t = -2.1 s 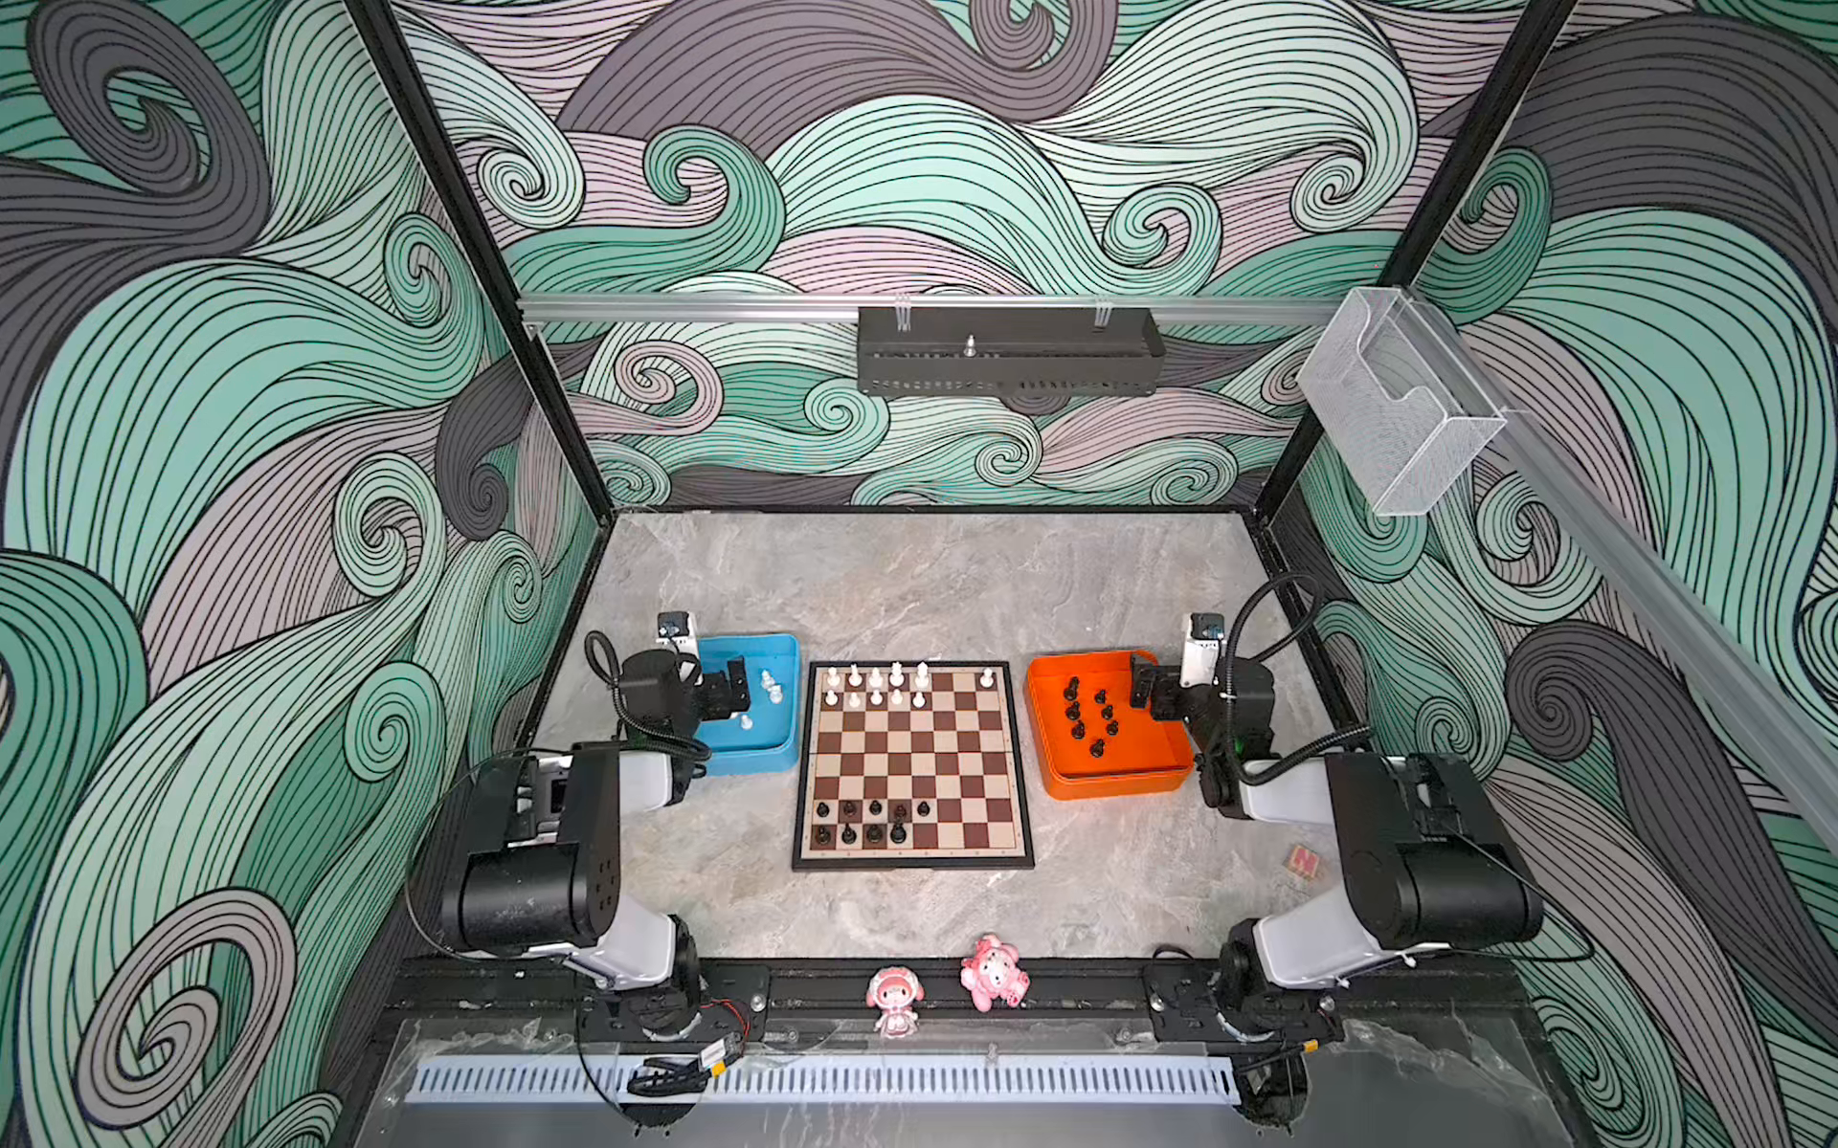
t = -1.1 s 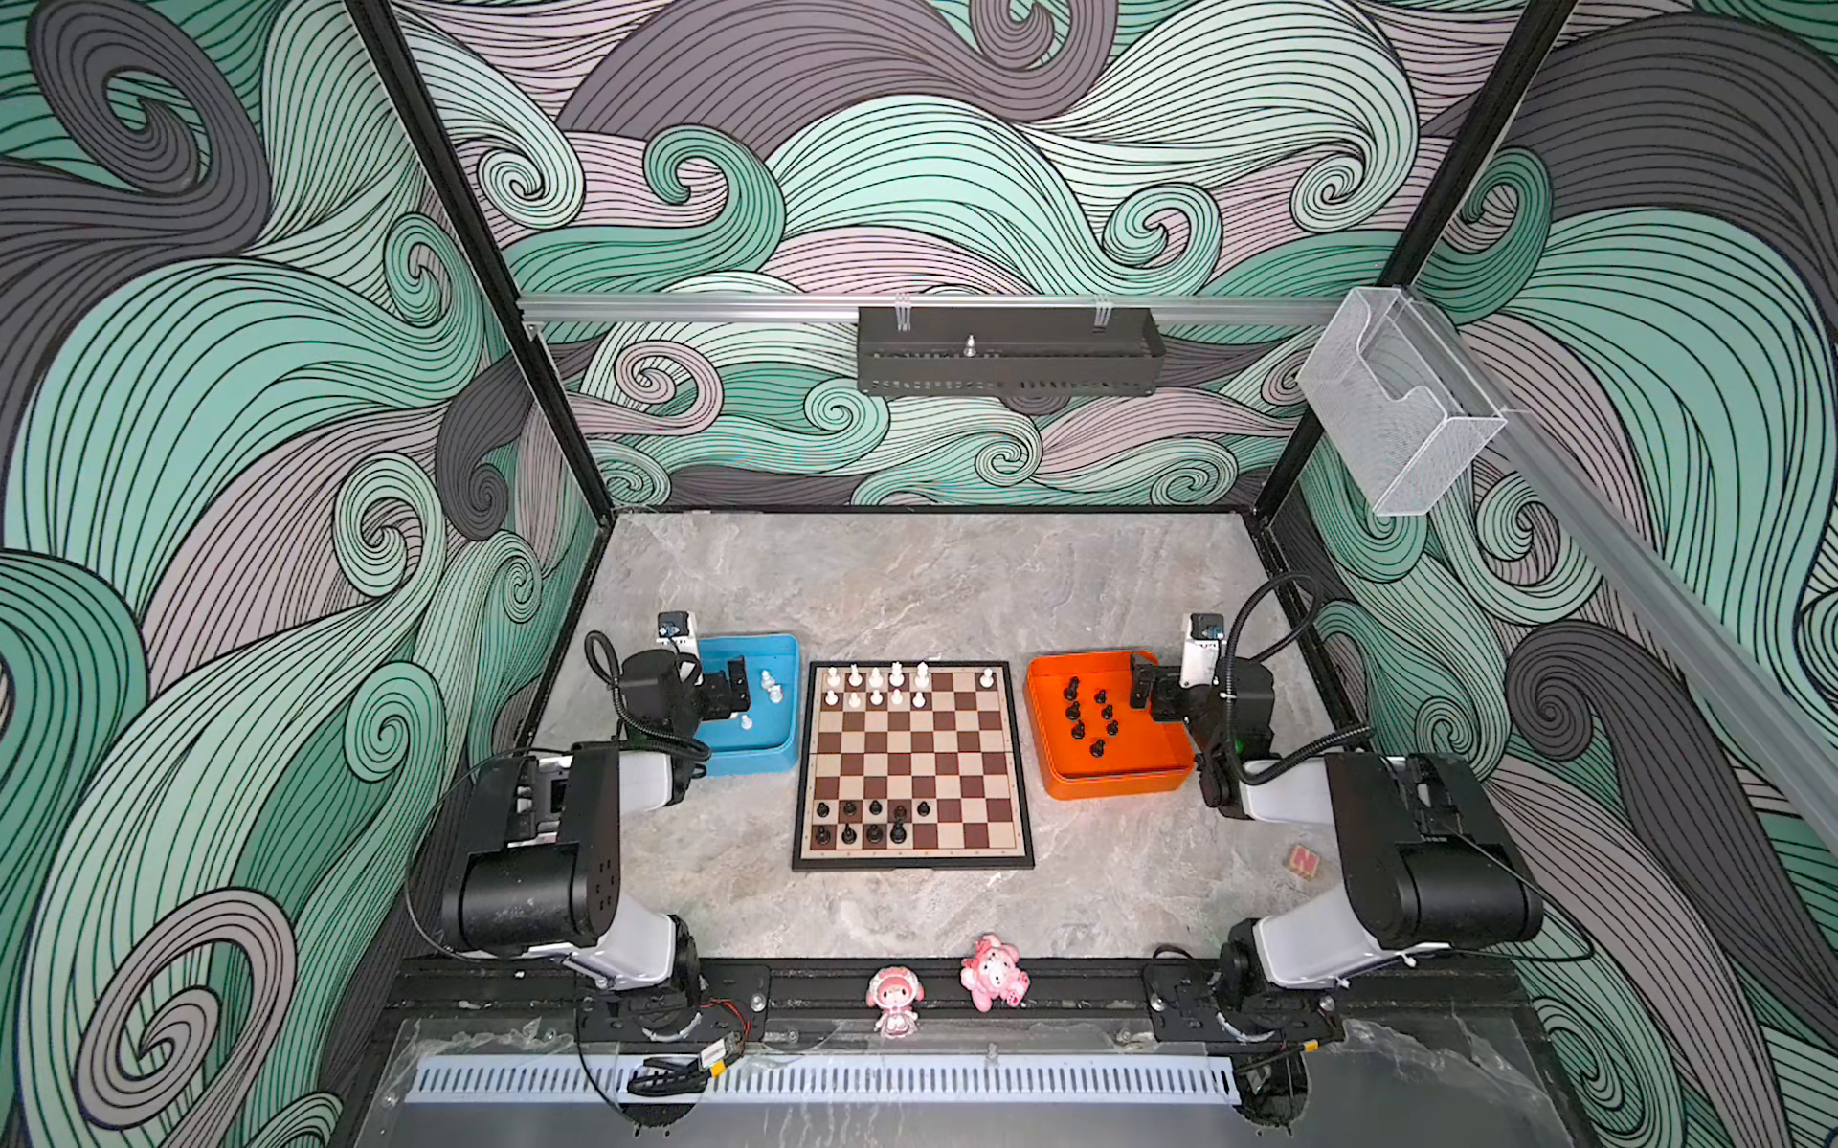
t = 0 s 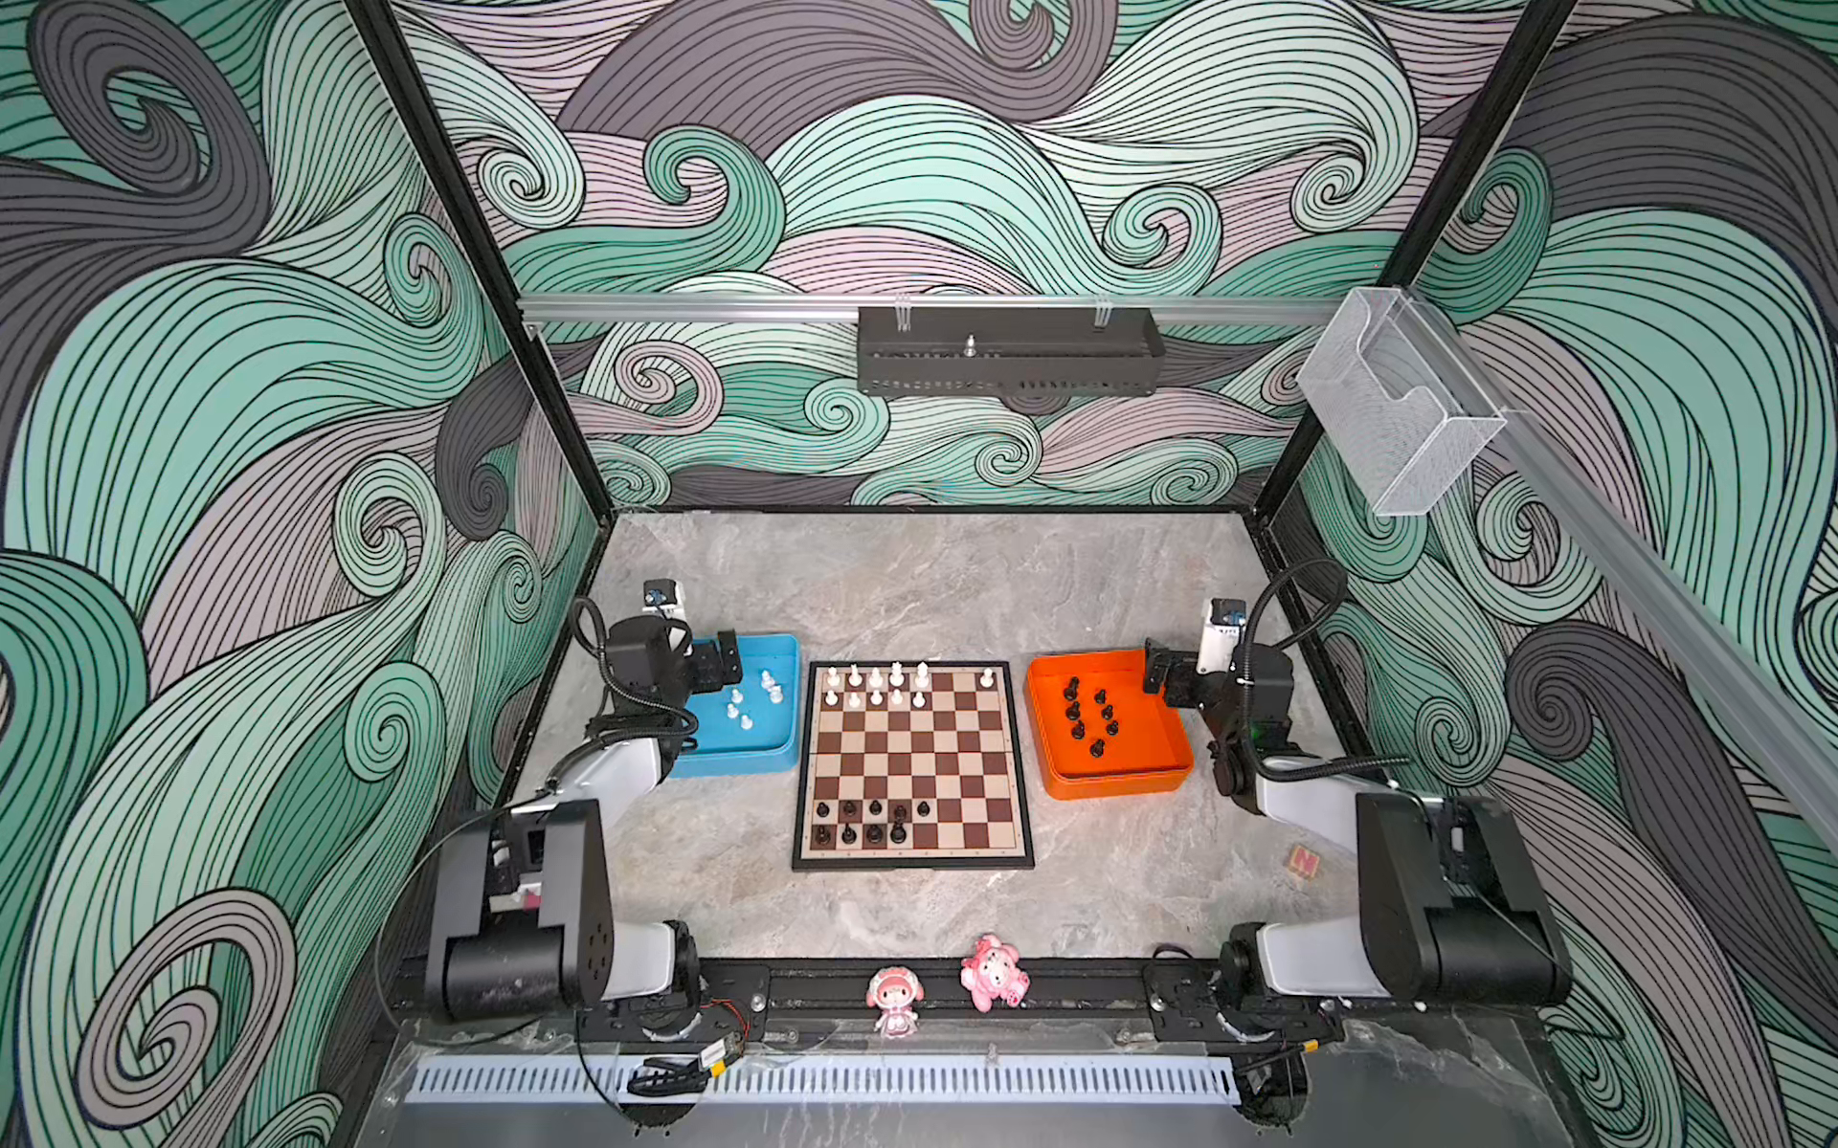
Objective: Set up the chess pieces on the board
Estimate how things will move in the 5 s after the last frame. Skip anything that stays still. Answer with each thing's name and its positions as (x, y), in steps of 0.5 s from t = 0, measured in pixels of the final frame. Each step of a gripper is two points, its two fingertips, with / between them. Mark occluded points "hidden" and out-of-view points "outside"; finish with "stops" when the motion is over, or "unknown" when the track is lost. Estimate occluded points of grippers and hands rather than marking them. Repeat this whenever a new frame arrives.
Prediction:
robot's left gripper: (665, 636)/(731, 630) (639, 565)/(711, 551) (713, 558)/(777, 549) (749, 564)/(813, 566) (765, 588)/(825, 594) stops
robot's right gripper: (1147, 642)/(1215, 645) (1183, 576)/(1256, 591) (1146, 612)/(1215, 631) (1090, 666)/(1130, 674) (1071, 667)/(1104, 677) (1064, 667)/(1094, 677) (1065, 673)/(1089, 682) (1068, 674)/(1088, 680) (1066, 678)/(1083, 684) (1070, 678)/(1079, 681) (1071, 660)/(1079, 662)

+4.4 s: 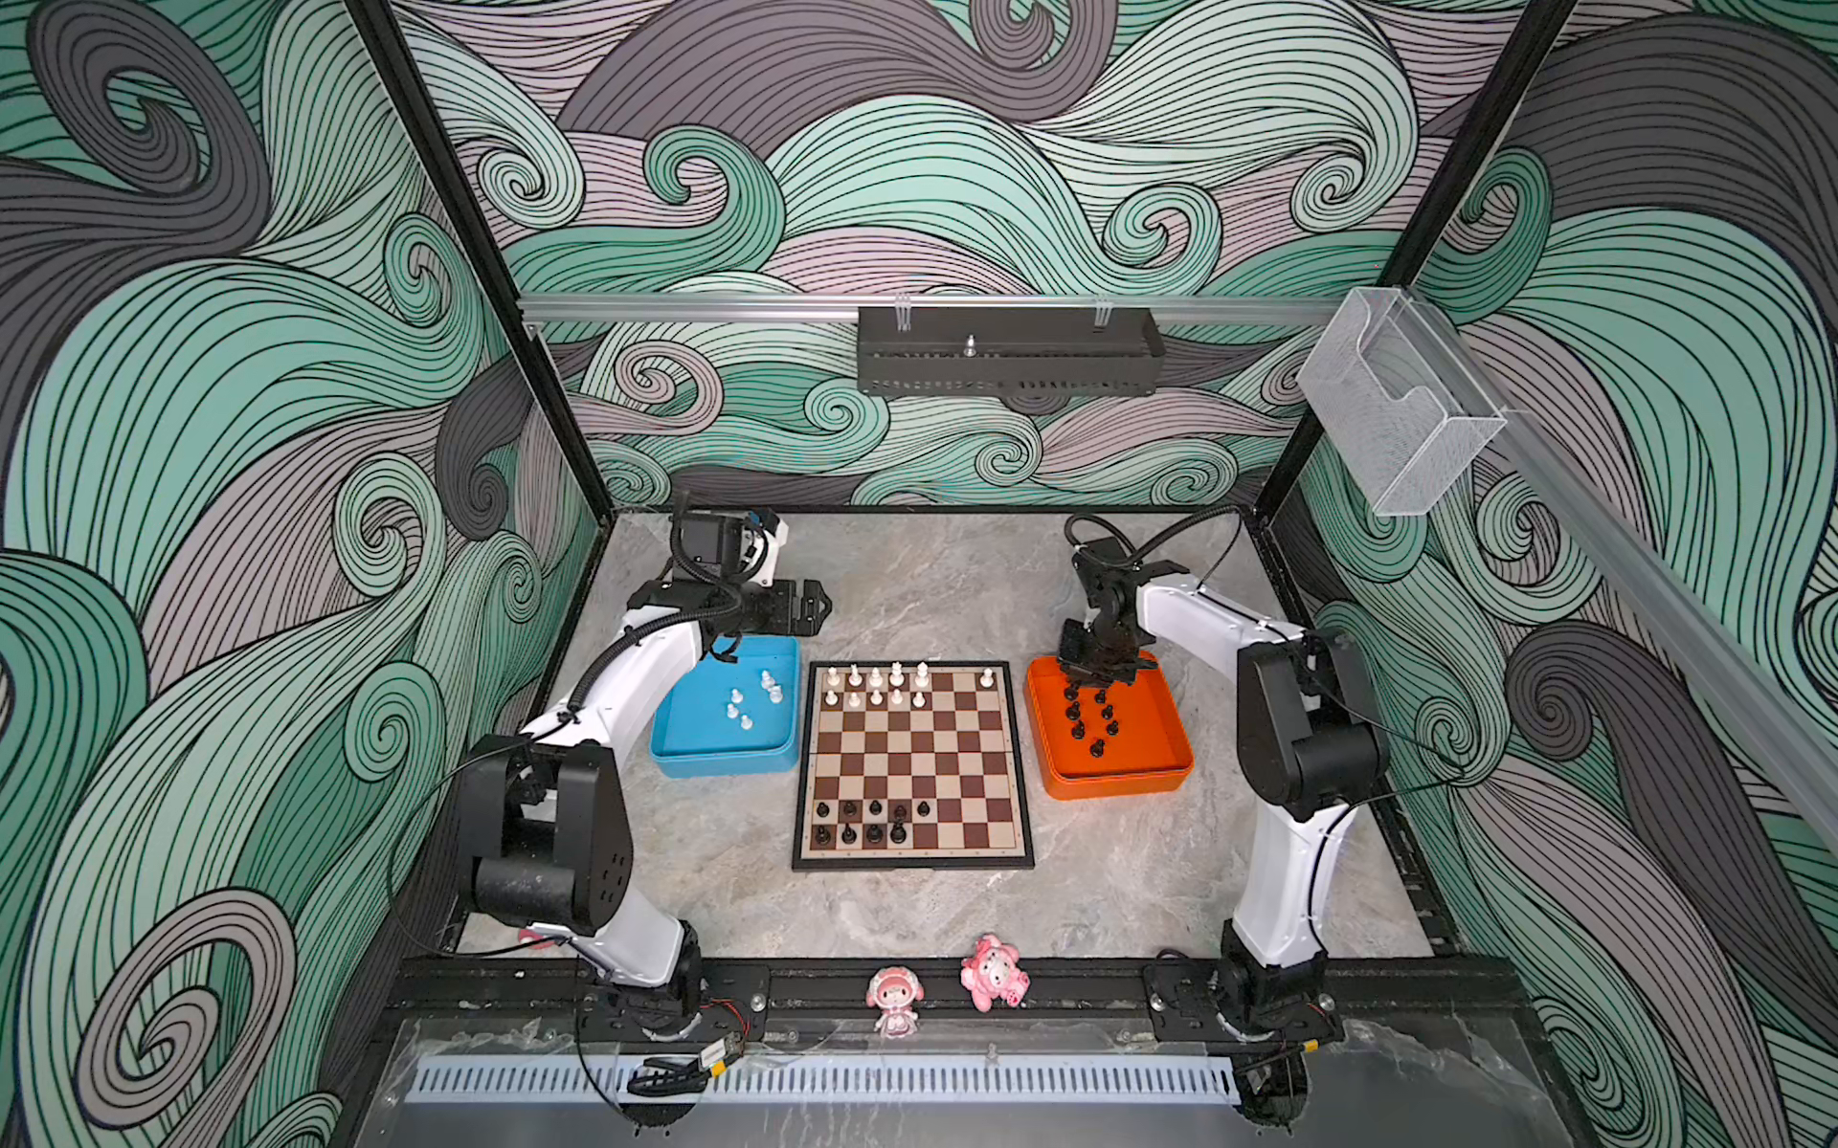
robot's left gripper: (770, 599)/(828, 604) (772, 595)/(830, 599) (753, 606)/(816, 603) (741, 654)/(805, 640) (735, 666)/(800, 649) (732, 671)/(797, 653) stops
robot's right gripper: (1069, 678)/(1080, 682) (1071, 669)/(1080, 671) (1033, 676)/(1042, 675) (954, 764)/(963, 760) (926, 791)/(935, 787) (911, 797)/(920, 793) (916, 810)/(924, 806) stops

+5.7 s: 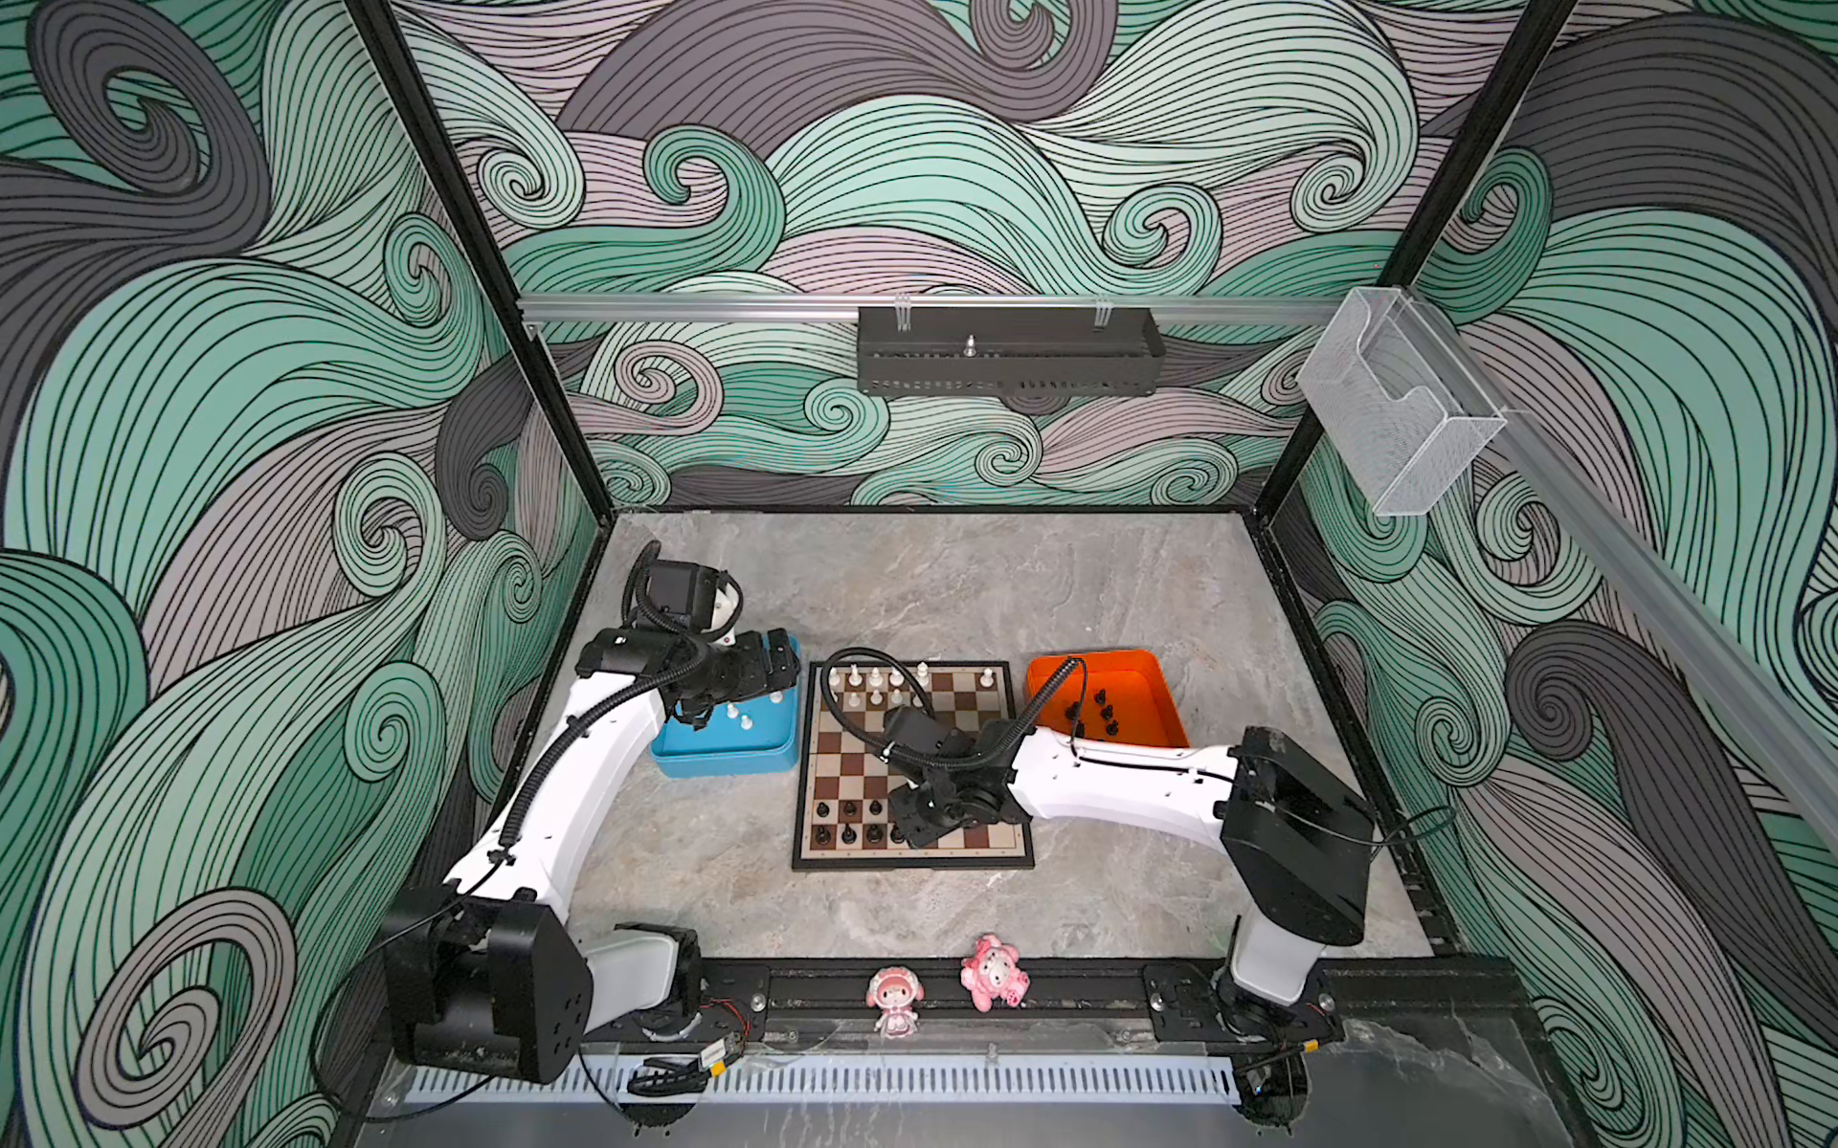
robot's left gripper: (732, 683)/(797, 664) (732, 682)/(797, 663) (737, 682)/(800, 662) (722, 683)/(789, 663) (715, 655)/(773, 635) (728, 667)/(778, 663) (754, 678)/(790, 682) stops
robot's right gripper: (910, 819)/(918, 815) (914, 825)/(928, 819) (914, 827)/(934, 818) (906, 782)/(949, 765) (998, 659)/(1067, 661) (1007, 668)/(1073, 670) (1009, 672)/(1074, 674) (1012, 679)/(1078, 682) stops

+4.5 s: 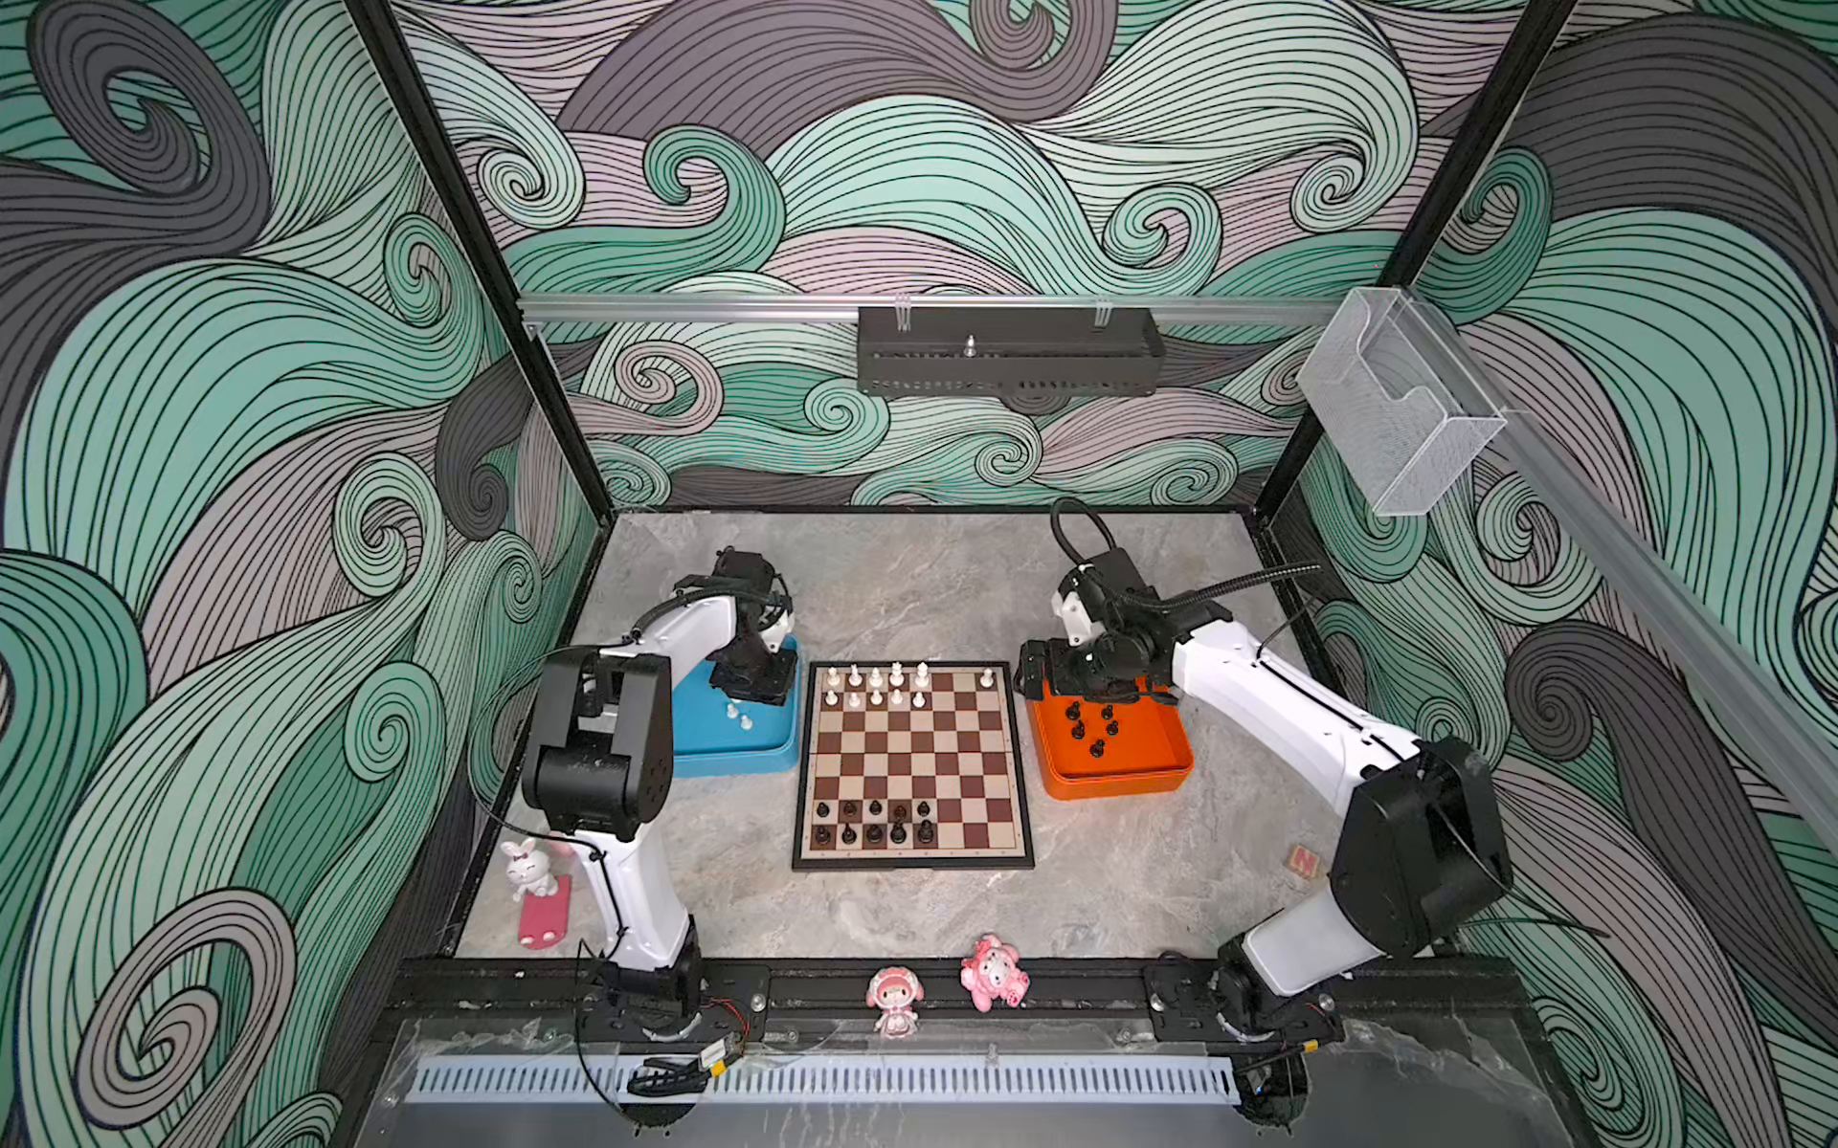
white chess piece: hidden hidden (775, 692) (775, 692) (774, 691) (773, 689) hidden hidden hidden hidden (965, 677)
robot's left gripper: (767, 693)/(784, 696) (765, 683)/(783, 686) (772, 682)/(783, 684) (775, 684)/(781, 685) (775, 687)/(777, 687) (768, 668)/(769, 668) (873, 610)/(874, 610) (946, 645)/(947, 645) (970, 668)/(971, 668) stops
robot's right gripper: (1016, 685)/(1082, 689) (1015, 688)/(1081, 691) (1015, 688)/(1081, 691) (1017, 688)/(1083, 691) (1017, 688)/(1083, 691) (1022, 682)/(1088, 686) (1050, 663)/(1116, 674) (1071, 673)/(1137, 687) stops

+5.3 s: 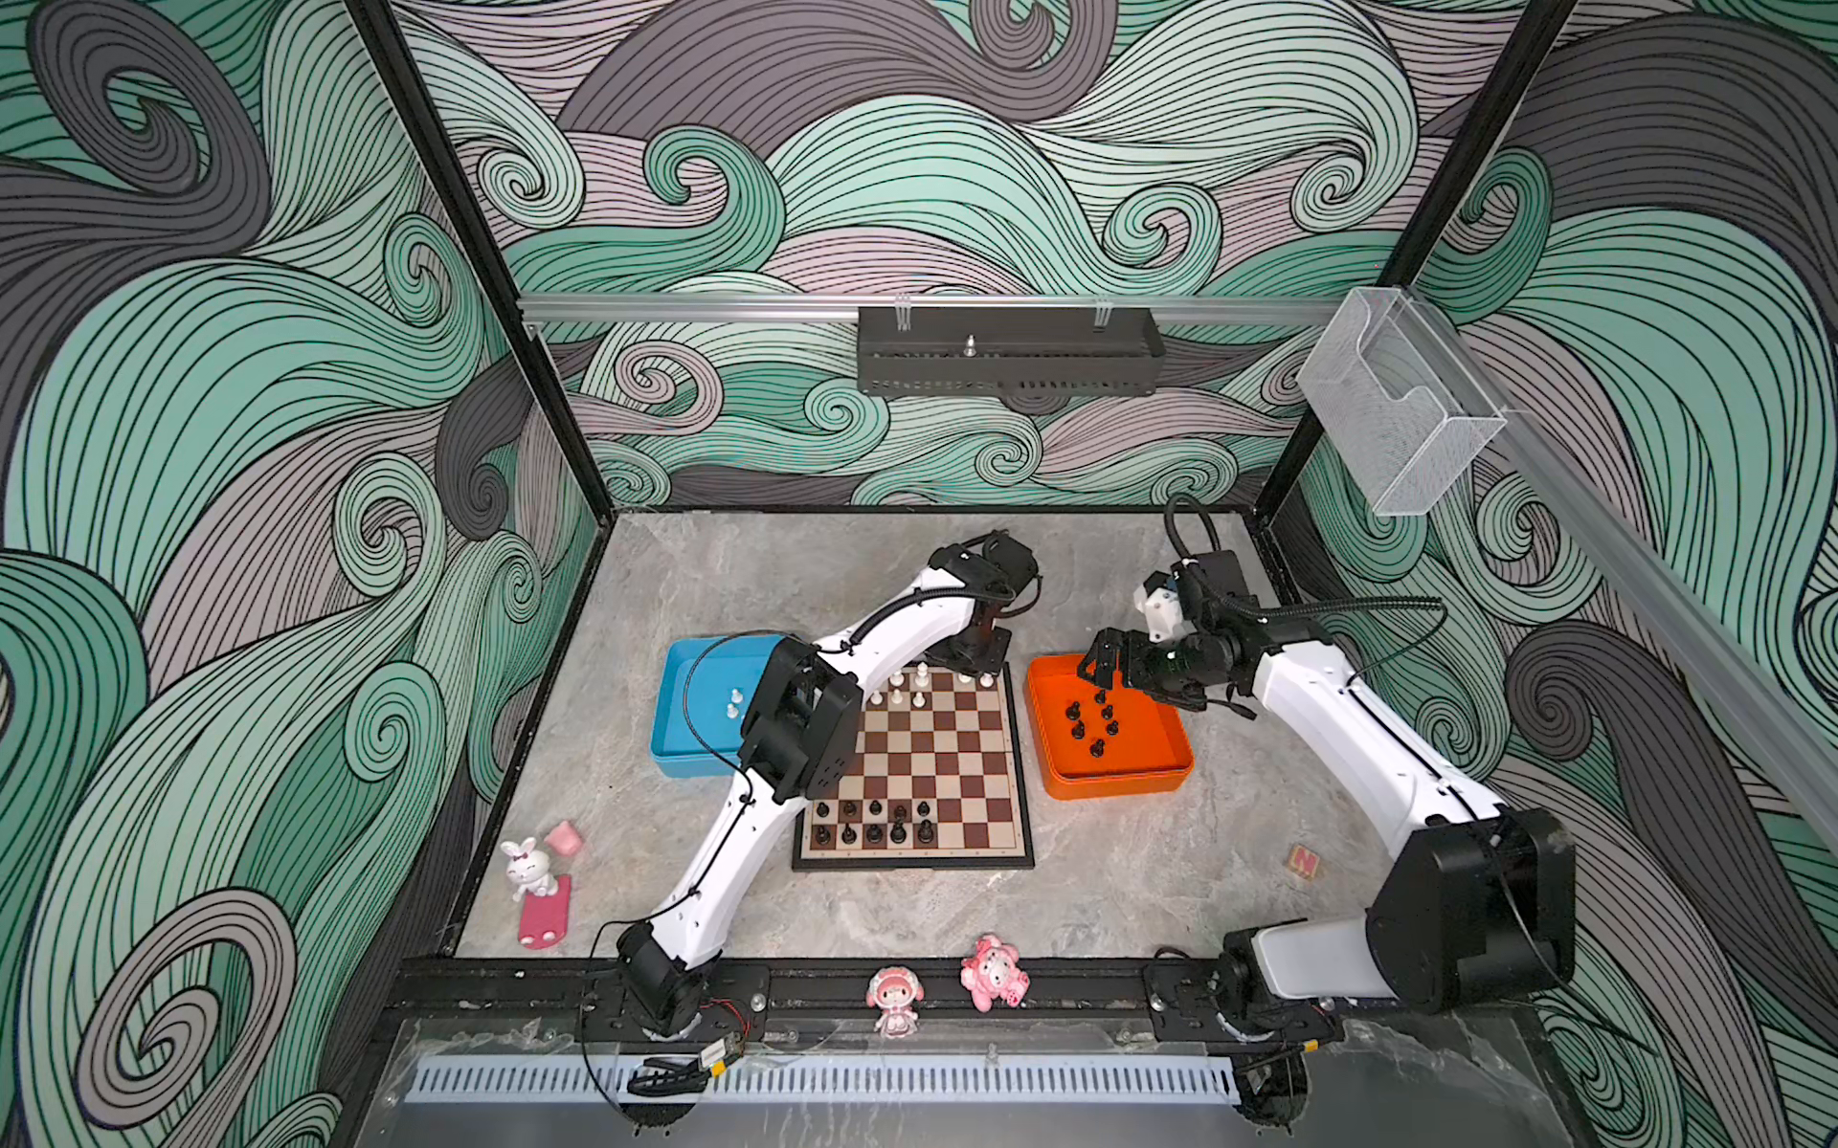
robot's left gripper: (967, 665)/(969, 666) (967, 668)/(969, 668) (965, 668)/(969, 670) (961, 667)/(972, 671) (953, 663)/(983, 672) (926, 606)/(983, 620) (788, 635)/(848, 635) (747, 647)/(806, 640) stops
robot's right gripper: (1080, 671)/(1143, 689) (1081, 670)/(1144, 688) (1081, 669)/(1144, 687) (1080, 668)/(1143, 686) (1080, 668)/(1143, 685) (1083, 673)/(1138, 688) (1067, 688)/(1106, 693) (1057, 695)/(1087, 697) stops

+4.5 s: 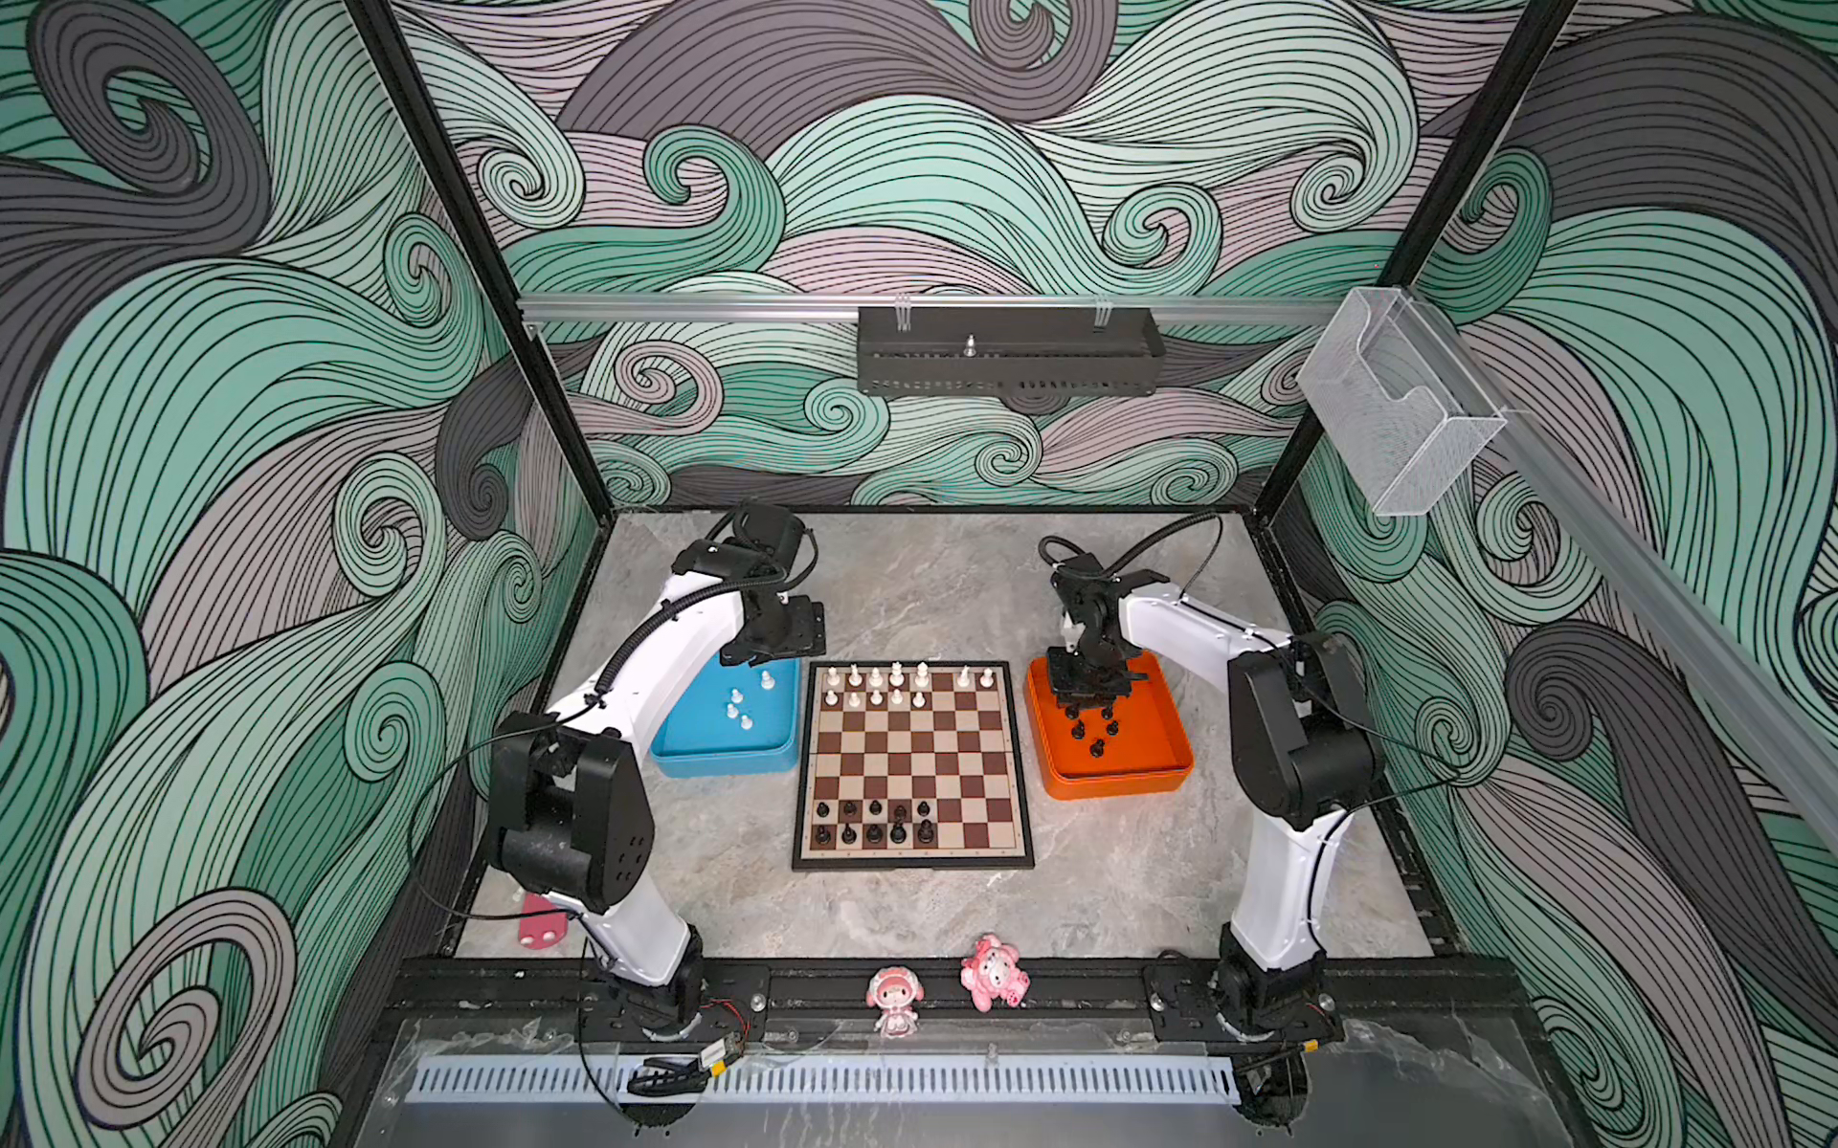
robot's left gripper: (754, 649)/(812, 641) (755, 650)/(813, 643) (757, 652)/(814, 645) (757, 652)/(814, 645) (725, 652)/(781, 637) (712, 676)/(765, 653) (714, 684)/(767, 661) stops
robot's right gripper: (1060, 704)/(1080, 705) (1065, 706)/(1079, 707) (1068, 705)/(1077, 706) (1074, 691)/(1081, 691) (1007, 728)/(1015, 725) (977, 793)/(985, 788) (967, 822)/(975, 818) (969, 827)/(976, 823) (959, 835)/(968, 830) stops

